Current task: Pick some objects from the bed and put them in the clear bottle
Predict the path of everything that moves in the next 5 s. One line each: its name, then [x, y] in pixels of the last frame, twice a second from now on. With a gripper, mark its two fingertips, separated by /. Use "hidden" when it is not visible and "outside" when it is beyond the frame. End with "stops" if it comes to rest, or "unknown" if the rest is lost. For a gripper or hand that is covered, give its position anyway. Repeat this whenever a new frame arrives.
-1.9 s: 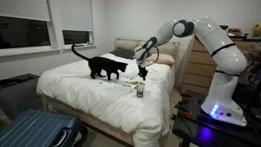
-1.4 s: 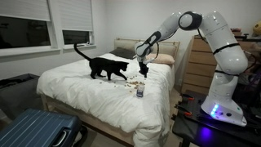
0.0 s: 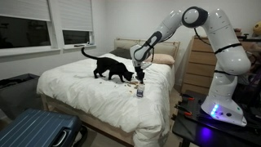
gripper: [142, 84]/[142, 84] [142, 84]/[141, 84] [143, 83]/[140, 85] [142, 79]/[138, 83] [142, 74]/[137, 77] [143, 74]/[138, 76] [143, 76]/[138, 79] [142, 78]/[137, 81] [140, 80]/[135, 83] [138, 83]/[134, 86] [138, 85]/[133, 88]

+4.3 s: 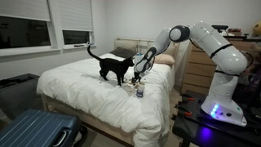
small brown pellet: [135, 88] [135, 88] [135, 88] [135, 88] [136, 87] [137, 85] [138, 83] [139, 82] [141, 80] stops
gripper: [139, 82]/[134, 85] [138, 84]/[133, 87] [139, 86]/[134, 89] [138, 88]/[135, 89] [136, 88]/[136, 88] [137, 86]/[136, 86] [138, 83]/[138, 83] [140, 82]/[140, 82] [140, 80]/[140, 80] [141, 79]/[141, 79] [142, 82]/[142, 82]

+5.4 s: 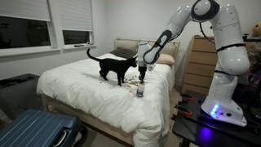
gripper: [142, 83]/[142, 83] [142, 84]/[142, 84] [142, 85]/[142, 85] [142, 86]/[142, 87] [142, 87]/[142, 88] [142, 88]/[142, 88] stops

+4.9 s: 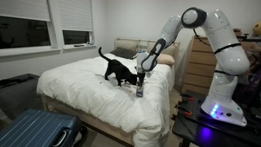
gripper: [141, 88]/[140, 89] [141, 88]/[141, 88] [141, 87]/[141, 87] [140, 82]/[140, 82] [141, 78]/[141, 78] [144, 75]/[144, 75] [145, 72]/[145, 72] [144, 70]/[144, 70] [146, 71]/[144, 71] [147, 71]/[143, 73] [147, 73]/[143, 76]

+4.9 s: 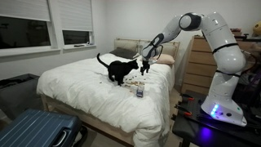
gripper: [147, 73]/[143, 75] [145, 75]/[141, 77] [144, 77]/[140, 80] [144, 80]/[140, 82] [144, 81]/[140, 84] [144, 82]/[140, 85] [145, 83]/[141, 85] [145, 83]/[141, 85] [144, 84]/[142, 85] [143, 83]/[141, 84] [143, 83]/[143, 83]

